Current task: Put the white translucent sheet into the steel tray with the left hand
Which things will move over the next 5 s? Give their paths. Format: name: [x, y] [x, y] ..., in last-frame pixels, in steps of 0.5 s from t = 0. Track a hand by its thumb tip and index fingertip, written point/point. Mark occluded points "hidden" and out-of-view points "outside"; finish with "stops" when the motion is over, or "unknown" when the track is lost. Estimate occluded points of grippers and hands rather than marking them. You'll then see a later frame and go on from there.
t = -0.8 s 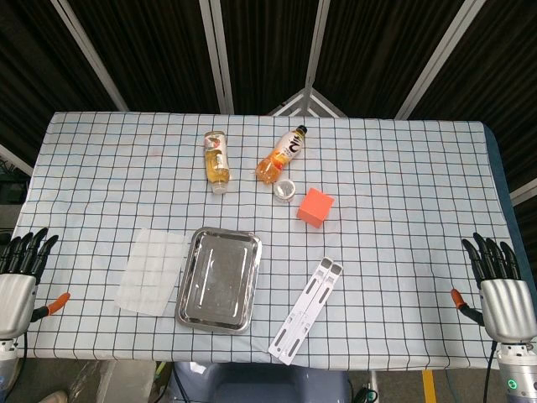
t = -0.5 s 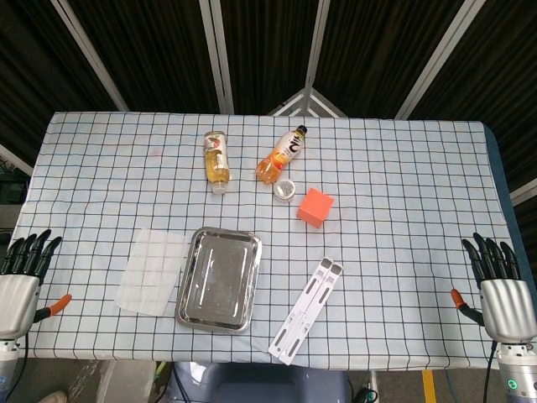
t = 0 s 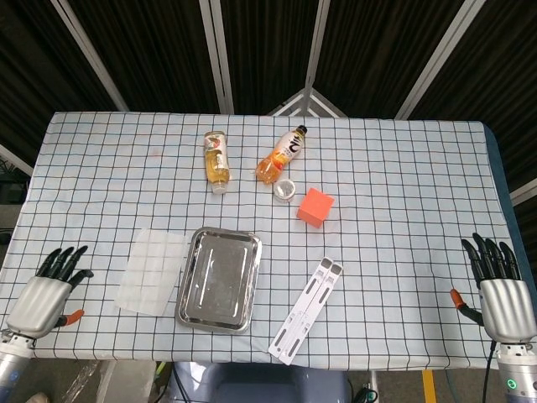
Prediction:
white translucent sheet: [152, 271] [152, 271] [152, 271] [154, 269] [151, 266] [154, 251] [194, 256] [219, 267] [218, 276] stops
left robot hand: [83, 311]/[92, 275] [106, 315]/[119, 287] [113, 309]/[124, 290] [122, 305]/[129, 292] [123, 298]/[125, 295] [128, 264]/[128, 261] [172, 271]/[172, 268] [196, 287]/[197, 284] [189, 298]/[191, 294] [189, 298]/[193, 291] [183, 303]/[205, 278]

